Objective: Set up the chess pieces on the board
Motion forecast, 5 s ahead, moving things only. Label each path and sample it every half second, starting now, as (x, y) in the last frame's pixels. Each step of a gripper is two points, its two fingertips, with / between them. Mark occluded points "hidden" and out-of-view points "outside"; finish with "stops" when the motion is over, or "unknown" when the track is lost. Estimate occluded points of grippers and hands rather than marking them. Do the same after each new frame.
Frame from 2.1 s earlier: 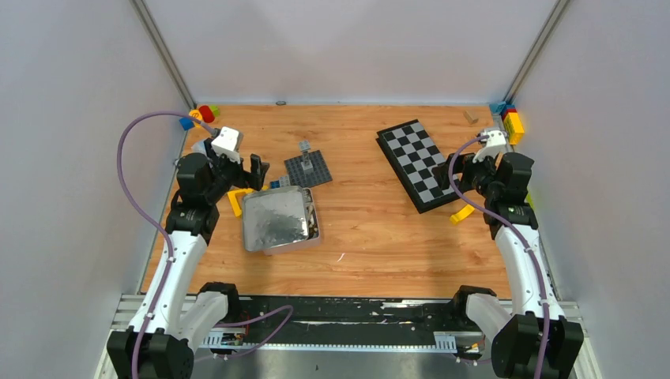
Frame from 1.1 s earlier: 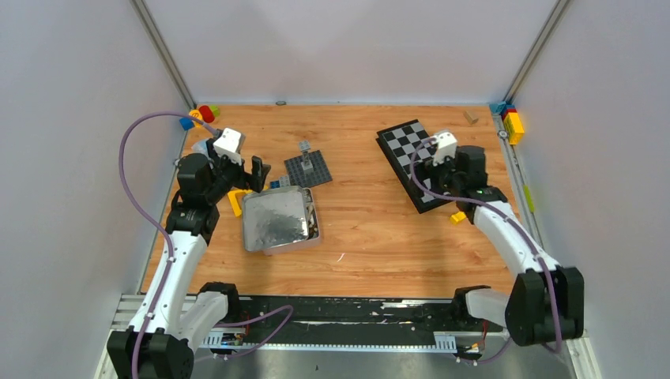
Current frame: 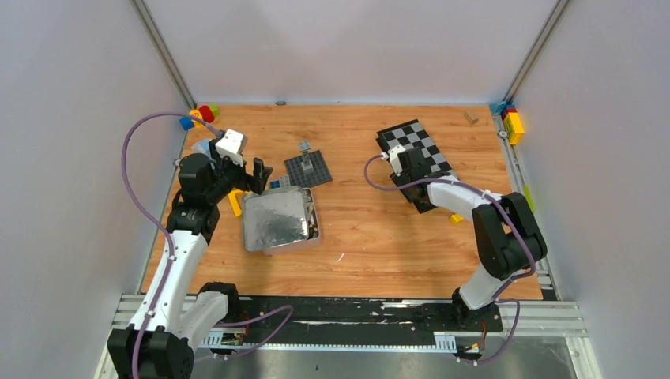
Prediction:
folding chessboard: (419, 164) (420, 164) (420, 164) (420, 163) (419, 164) (419, 164) (419, 164) (419, 164) (416, 163) (426, 151) (436, 154)
robot's left gripper: (243, 156)/(271, 167) (243, 156)/(271, 167) (251, 158)/(276, 171) (304, 142)/(324, 155) (351, 134)/(370, 130) (382, 149)/(400, 139) (402, 153)/(418, 142) (414, 153)/(420, 148) (418, 148)/(423, 144) (428, 131)/(431, 129) (439, 144)/(441, 141)
robot's right gripper: (412, 192)/(421, 186) (416, 189)/(420, 185) (420, 182)/(423, 180) (420, 175)/(421, 174) (420, 172)/(421, 171) (419, 173)/(420, 173) (419, 173)/(419, 173) (419, 173)/(420, 172) (431, 148)/(451, 140) (455, 135)/(478, 131) (472, 119)/(496, 118)

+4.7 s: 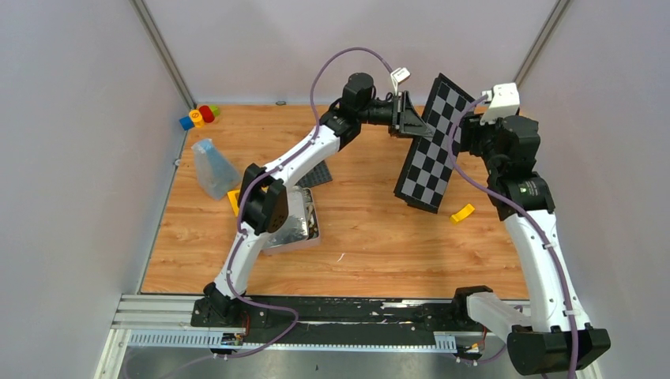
folding chessboard: (433, 146) (438, 161) (442, 176) (432, 174) (413, 168) (401, 174) (406, 180) (414, 189) (418, 195) stops
robot's left gripper: (432, 136)/(435, 134) (445, 144)/(446, 140) (440, 156)/(442, 151) (427, 153)/(429, 148) (404, 144)/(405, 139) (386, 149)/(388, 145) (382, 161)/(385, 157) (384, 182)/(388, 179) (377, 191)/(387, 185) (365, 197)/(384, 190) (360, 178)/(380, 180)
robot's right gripper: (465, 128)/(489, 125) (468, 120)/(491, 119) (463, 122)/(485, 121) (457, 132)/(479, 131) (453, 144)/(474, 143) (449, 151)/(469, 150) (442, 165)/(460, 164) (435, 181)/(452, 178) (434, 184)/(451, 182) (436, 186)/(453, 183) (430, 180)/(449, 180)

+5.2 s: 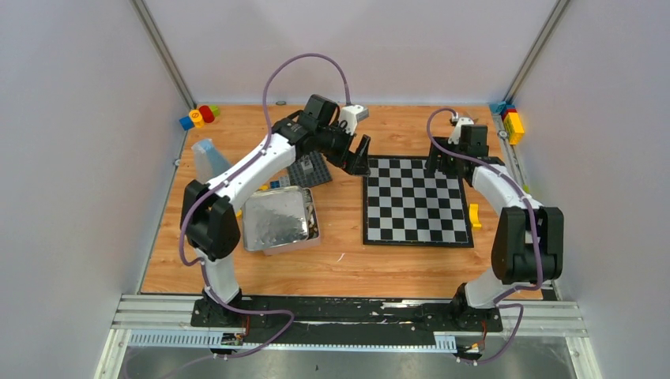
folding chessboard: (417, 200) (417, 200) (417, 200) (415, 201) (406, 205) (397, 207) (392, 208) (389, 209) (379, 213) stops
robot's left gripper: (352, 161)/(370, 173) (341, 147)/(359, 165) (347, 154)/(365, 170) (346, 155)/(364, 170) (335, 165)/(353, 182) (331, 177)/(349, 194) (333, 179)/(351, 195) (333, 179)/(351, 195) (332, 180)/(348, 197) stops
robot's right gripper: (427, 165)/(447, 167) (439, 150)/(463, 160) (450, 148)/(472, 162) (440, 161)/(461, 173) (429, 175)/(450, 185) (422, 181)/(443, 188) (417, 184)/(438, 189) (415, 186)/(436, 189) (406, 192)/(427, 194) stops

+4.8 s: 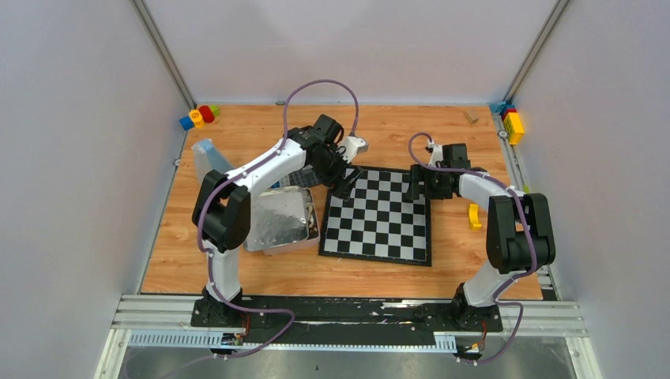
dark grey studded baseplate: (305, 170) (305, 170) (305, 170) (305, 170) (297, 161) (276, 151) stops
robot's left gripper: (333, 182)/(349, 199) (318, 183)/(334, 202) (287, 153)/(308, 171) (294, 142)/(312, 154) (287, 140)/(298, 147) (264, 126)/(276, 131) (253, 120)/(277, 130) (237, 168)/(260, 179) (239, 209)/(256, 217) (232, 208)/(251, 215) (224, 215)/(241, 219)
robot's right gripper: (406, 197)/(427, 196) (405, 184)/(426, 183) (405, 171)/(426, 169) (406, 171)/(427, 169) (407, 170)/(428, 168) (407, 172)/(428, 169) (397, 173)/(417, 167) (388, 173)/(408, 166) (387, 181)/(407, 172) (385, 183)/(404, 174) (383, 186)/(402, 176)

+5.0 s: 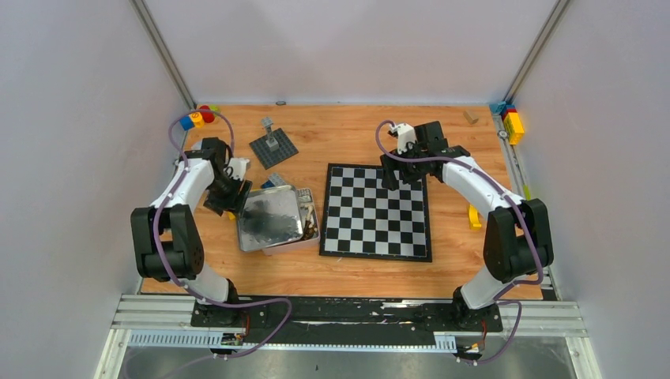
silver tin lid: (269, 218) (265, 220) (253, 225) (227, 231) (221, 235) stops
robot's left gripper: (223, 214)/(241, 219) (233, 220)/(239, 220) (225, 219)/(225, 219) (191, 225)/(191, 225) (183, 225)/(188, 225) (193, 195)/(213, 200) (277, 198)/(287, 209) (296, 208)/(301, 216) (296, 213)/(301, 221) (295, 219)/(298, 223) (296, 220)/(297, 221)

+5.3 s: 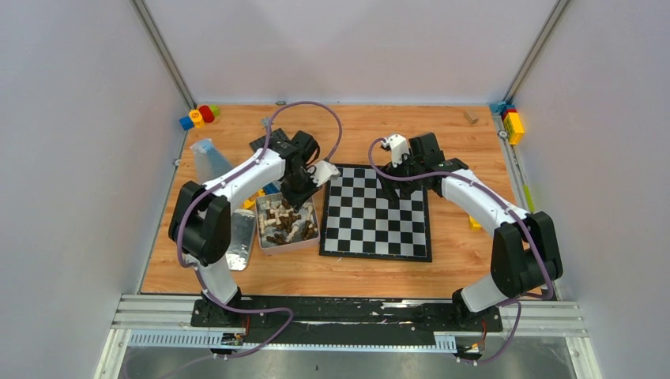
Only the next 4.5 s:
dark brown chess piece: (294, 208) (321, 174) (342, 164) (348, 169) stops
robot's left gripper: (298, 208)/(299, 209) (325, 168)/(326, 170) (346, 160)/(347, 161) (350, 168)/(351, 169) (350, 169)/(351, 170) (347, 165)/(355, 174) (318, 173)/(326, 186) (276, 225)/(282, 233) (279, 219)/(284, 226) (284, 223)/(285, 226)
robot's right gripper: (383, 196)/(400, 183) (395, 188)/(414, 177) (403, 190)/(423, 181) stops

